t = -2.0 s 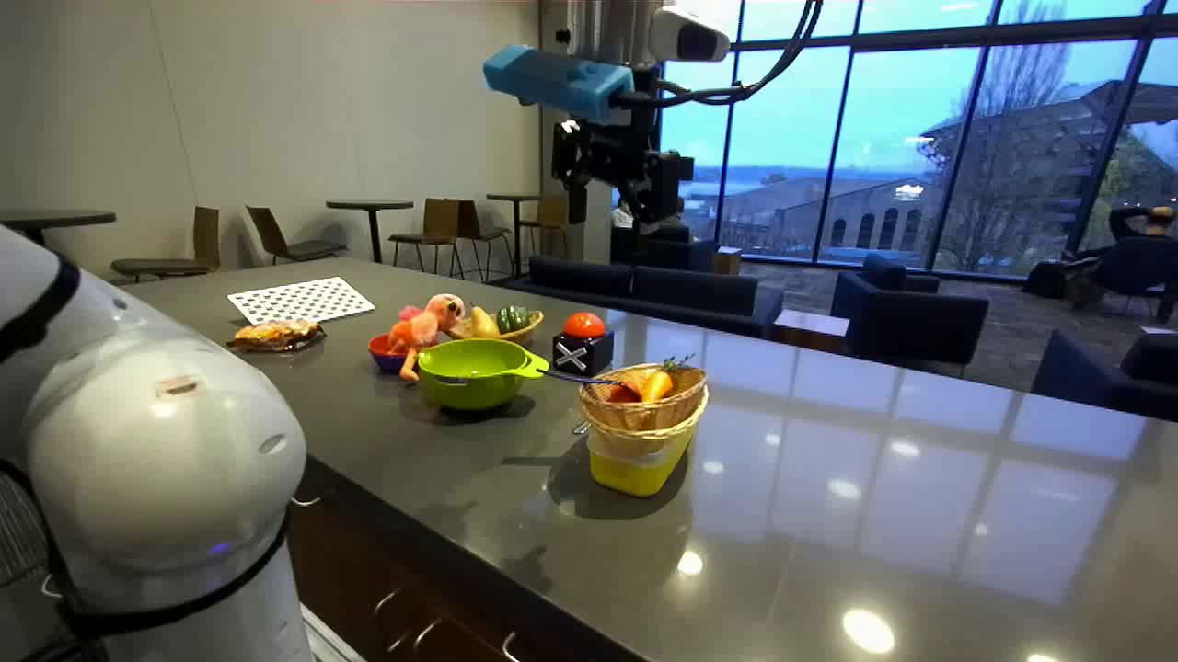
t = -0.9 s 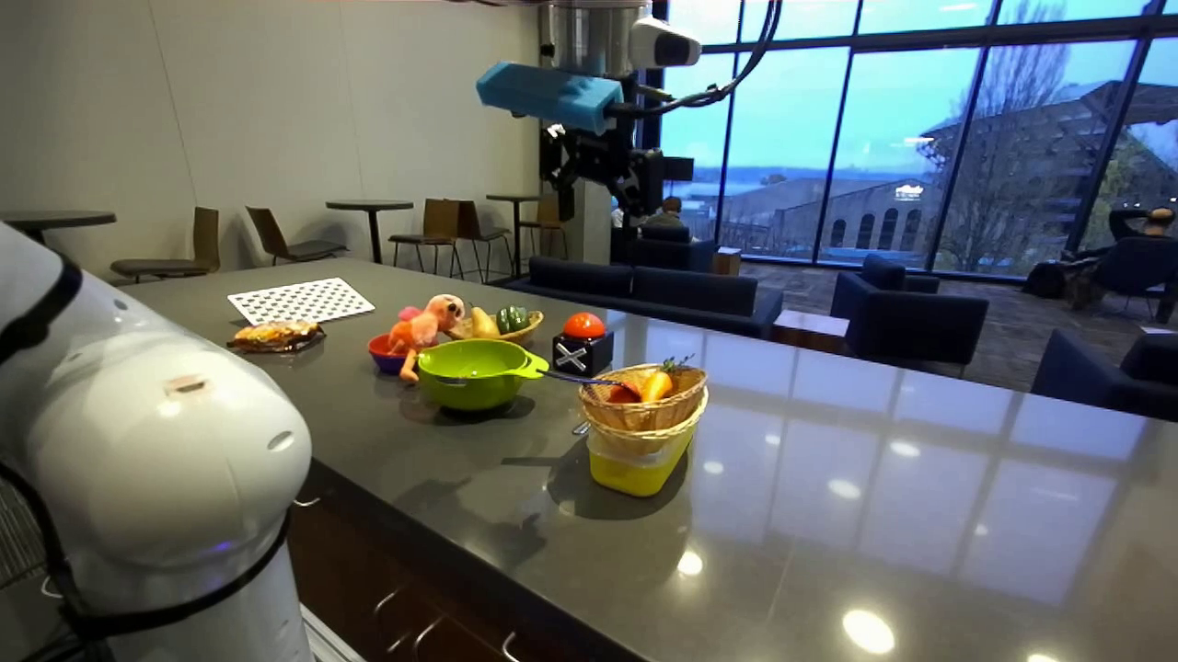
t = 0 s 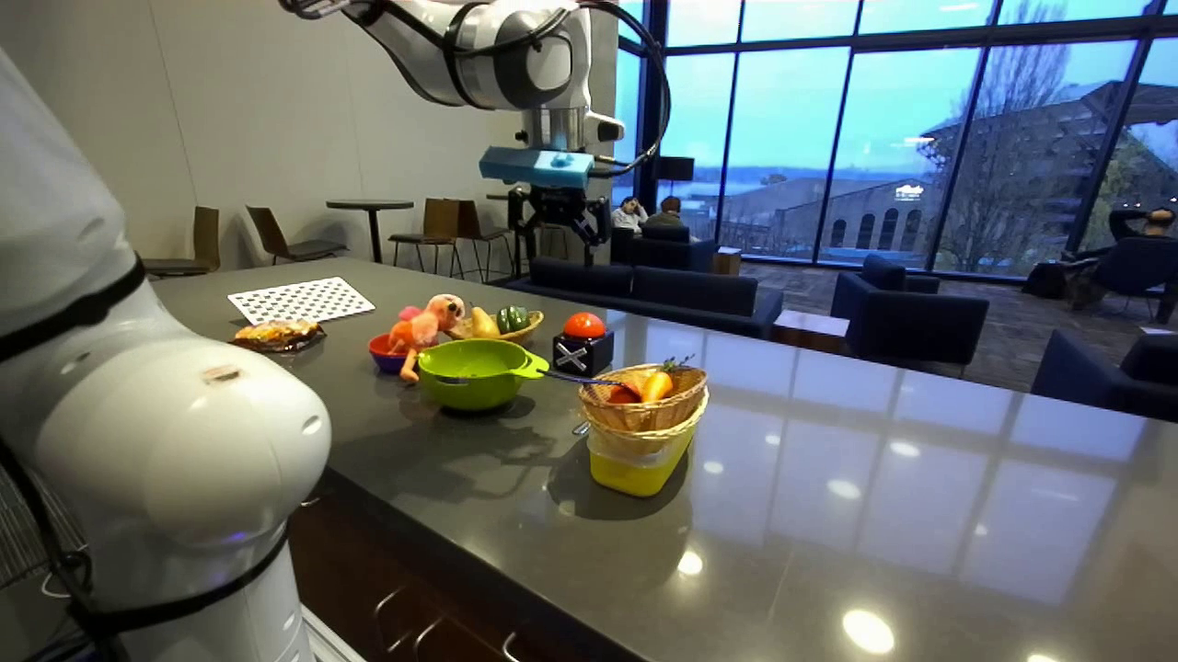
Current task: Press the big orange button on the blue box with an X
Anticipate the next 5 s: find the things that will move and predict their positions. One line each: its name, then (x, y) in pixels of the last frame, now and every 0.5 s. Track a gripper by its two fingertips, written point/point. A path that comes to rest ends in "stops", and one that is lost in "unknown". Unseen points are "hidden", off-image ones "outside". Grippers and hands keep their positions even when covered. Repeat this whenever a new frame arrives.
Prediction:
gripper: (587, 270)/(534, 262) (587, 291)/(539, 289) (572, 293)/(526, 294) (578, 281)/(533, 284) (582, 277)/(537, 280) (582, 270)/(538, 274) (596, 279)/(554, 282) (614, 297)/(576, 298) (595, 295)/(581, 296) stops

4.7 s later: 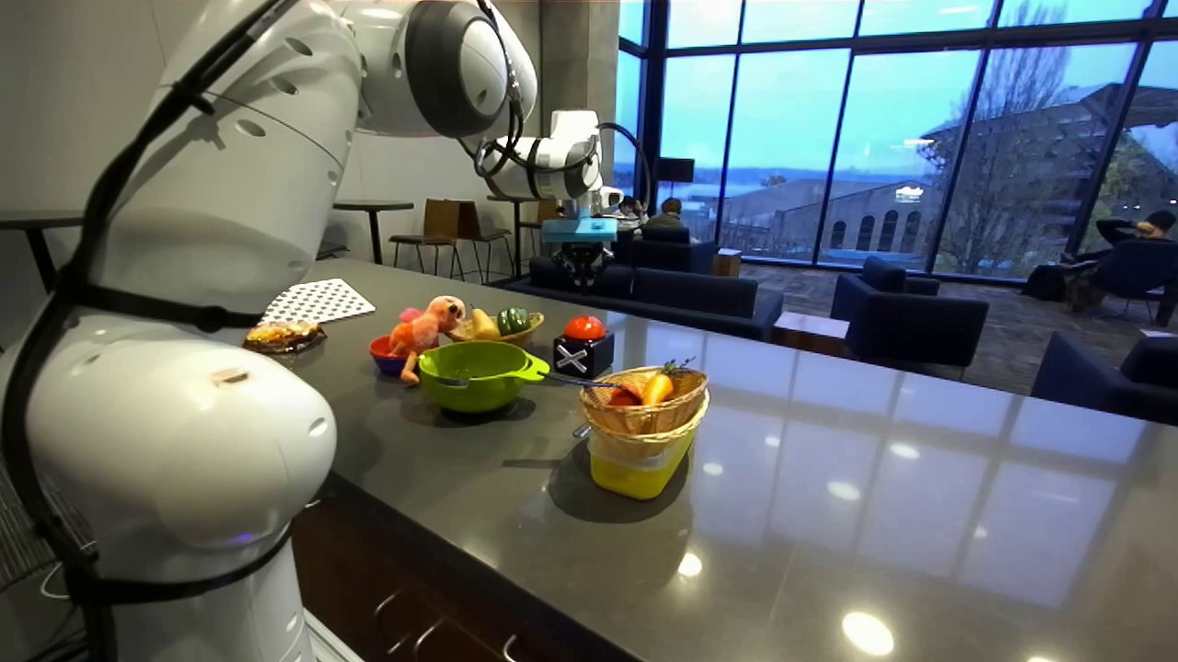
gripper: (585, 294)/(585, 294) (590, 303)/(589, 303) (581, 312)/(580, 312) (577, 313)/(576, 313) (582, 313)/(581, 313) (585, 319)/(584, 319) (586, 319)/(585, 319) (589, 320)/(589, 320) (599, 325)/(599, 325) (598, 329)/(598, 329) (575, 276)/(575, 276)

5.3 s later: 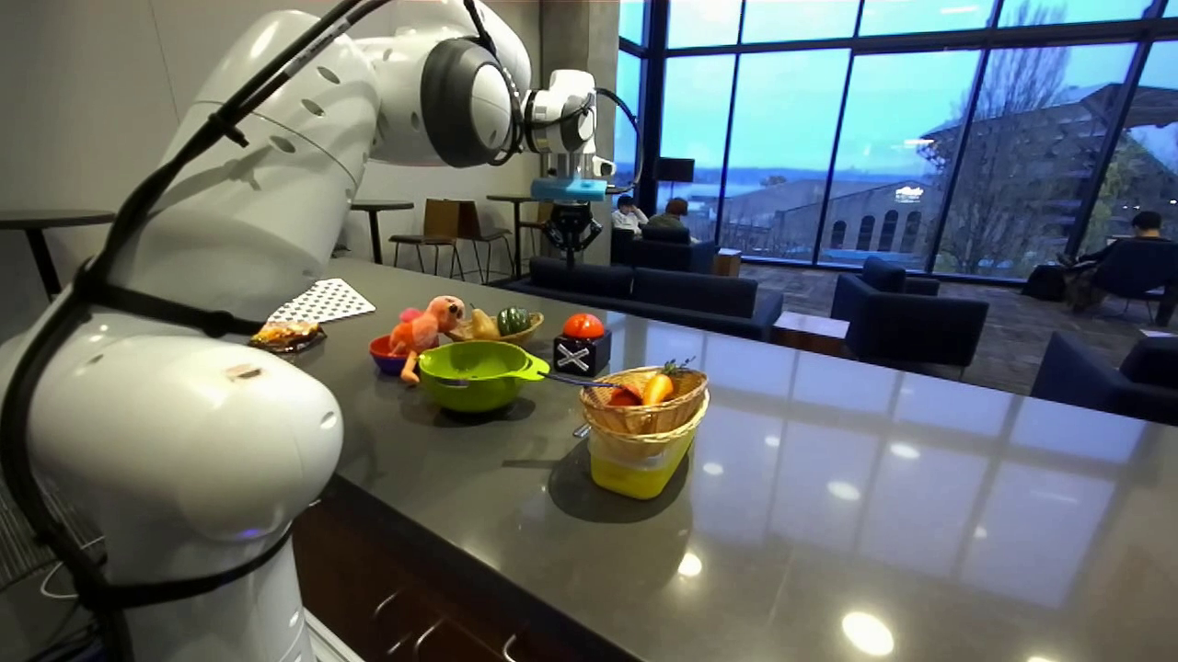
gripper: (571, 268)/(571, 268) (571, 281)/(570, 281) (579, 294)/(579, 294) (583, 304)/(582, 304) (583, 310)/(583, 310) (579, 313)/(579, 313) (581, 317)/(580, 317) (581, 317)/(581, 317) (584, 318)/(584, 318) (574, 310)/(574, 310) (554, 277)/(553, 277)

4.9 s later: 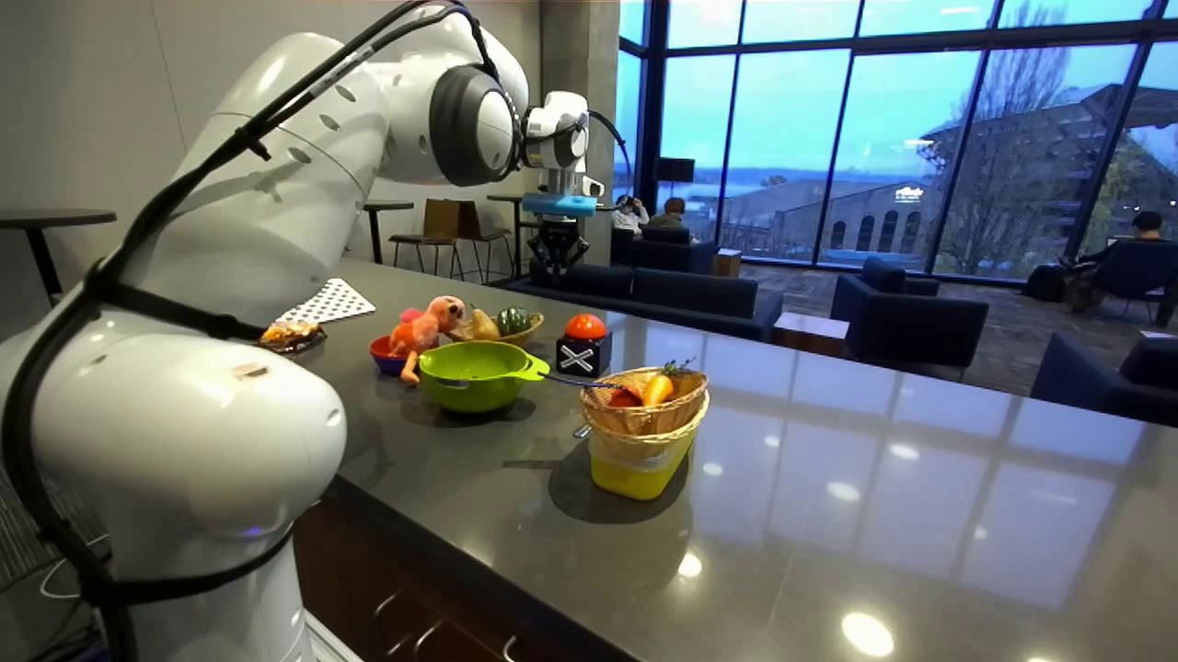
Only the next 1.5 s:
gripper: (556, 284)/(556, 284) (554, 264)/(554, 264) (551, 254)/(551, 254) (546, 253)/(545, 253)

